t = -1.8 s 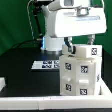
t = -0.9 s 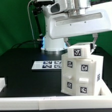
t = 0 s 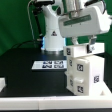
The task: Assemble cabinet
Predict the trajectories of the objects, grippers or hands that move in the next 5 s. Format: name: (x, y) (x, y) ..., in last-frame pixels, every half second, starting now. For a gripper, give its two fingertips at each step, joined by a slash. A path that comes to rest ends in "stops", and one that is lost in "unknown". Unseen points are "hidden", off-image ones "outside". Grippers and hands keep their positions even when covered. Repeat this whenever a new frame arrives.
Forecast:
gripper: (79, 50)/(90, 50) (79, 47)/(95, 46) (79, 41)/(97, 38) (77, 42)/(103, 37) (77, 42)/(102, 36) (82, 40)/(95, 38) (87, 40)/(87, 40) (94, 41)/(82, 42) (90, 46)/(75, 45) (88, 48)/(76, 47) (84, 49)/(78, 47)

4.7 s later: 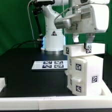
white cabinet top block: (84, 50) (84, 50) (84, 50) (85, 50) (88, 50) (90, 50) (90, 49) (91, 49) stops
white cabinet body with doors: (85, 75) (83, 76) (81, 76) (83, 76) (85, 76) (86, 76) (88, 75) stops
gripper: (87, 48)/(77, 47) (82, 49)/(79, 47) (78, 49)/(85, 47) (76, 49)/(87, 47) (79, 48)/(94, 47) (79, 48)/(96, 47) (82, 47)/(99, 46) (87, 46)/(100, 46) (89, 45)/(97, 47) (90, 41)/(102, 42) (90, 37)/(105, 36)

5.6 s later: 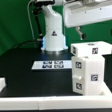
white cabinet top block: (92, 49) (92, 49) (92, 49) (92, 49) (92, 49) (92, 49) (91, 49) (90, 49) (89, 49) (89, 50) (90, 50)
white cabinet body with doors: (88, 75) (88, 75) (88, 75) (88, 75) (88, 75) (88, 75) (88, 75) (85, 75) (83, 75) (85, 75) (85, 75)
gripper: (86, 39)/(111, 35) (85, 39)/(110, 35) (88, 38)/(104, 35) (90, 38)/(99, 36) (99, 38)/(89, 36) (98, 45)/(84, 42) (96, 49)/(85, 46) (93, 49)/(85, 46) (87, 49)/(87, 46) (84, 49)/(92, 47) (82, 49)/(94, 47)

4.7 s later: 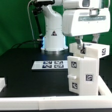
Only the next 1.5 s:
white cabinet top block: (89, 50) (90, 50) (88, 50) (85, 50)
white cabinet body with doors: (84, 75) (86, 74) (84, 74) (81, 74)
gripper: (83, 49)/(93, 47) (81, 48)/(96, 47) (80, 47)/(97, 47) (78, 47)/(96, 48)

